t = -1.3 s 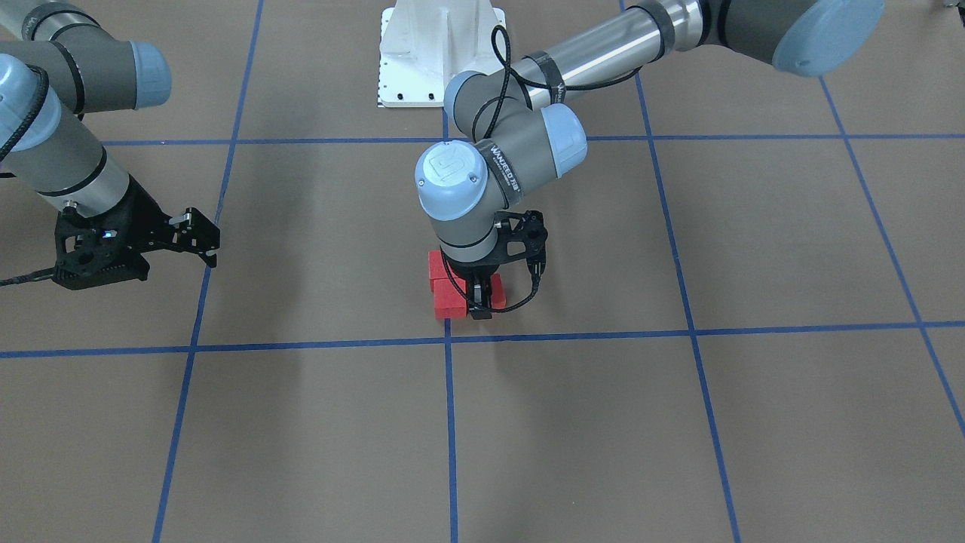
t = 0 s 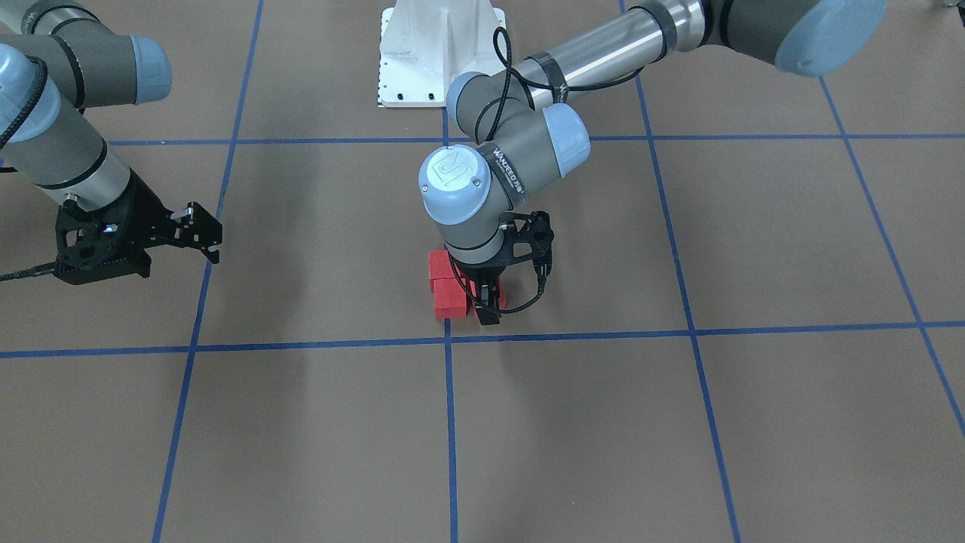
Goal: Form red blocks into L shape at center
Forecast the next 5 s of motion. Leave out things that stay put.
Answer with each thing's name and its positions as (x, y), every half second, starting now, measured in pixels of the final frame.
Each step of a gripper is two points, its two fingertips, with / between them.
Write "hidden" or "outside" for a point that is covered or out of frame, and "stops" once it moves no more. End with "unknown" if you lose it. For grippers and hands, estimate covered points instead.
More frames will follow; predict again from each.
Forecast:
robot's left gripper: (501, 262)/(500, 311) (515, 261)/(516, 307) (532, 279)/(533, 293) (528, 288)/(528, 288) (521, 292)/(521, 292) (515, 291)/(515, 291) (512, 290)/(512, 290) (508, 288)/(508, 288) (498, 283)/(498, 283) (508, 283)/(508, 283) (548, 286)/(548, 286)

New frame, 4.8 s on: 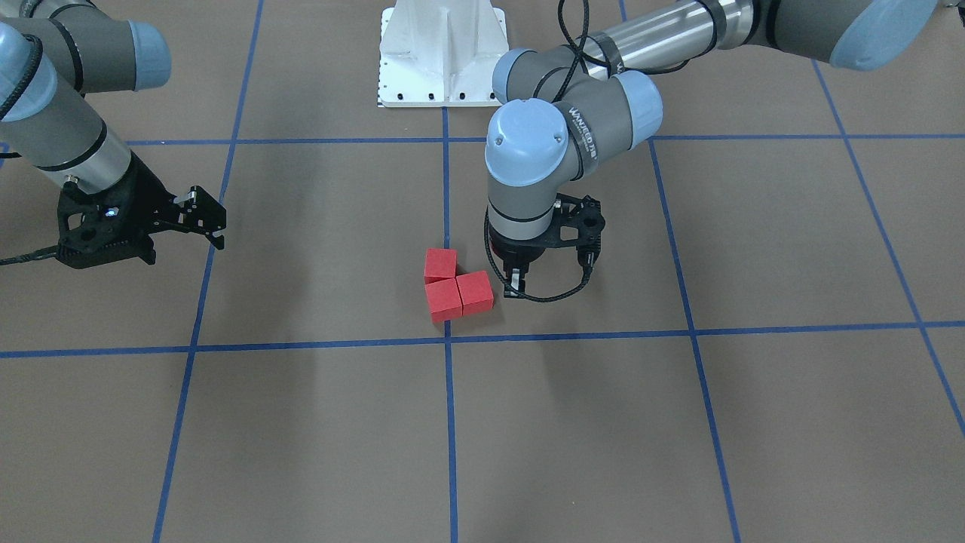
robot's left gripper: (529, 282)/(529, 282) (587, 301)/(587, 302) (726, 288)/(694, 308) (903, 240)/(841, 253) outside outside outside stops
robot's right gripper: (220, 247)/(157, 260) (184, 255)/(118, 266) (77, 253)/(9, 263) outside outside outside outside outside outside outside outside

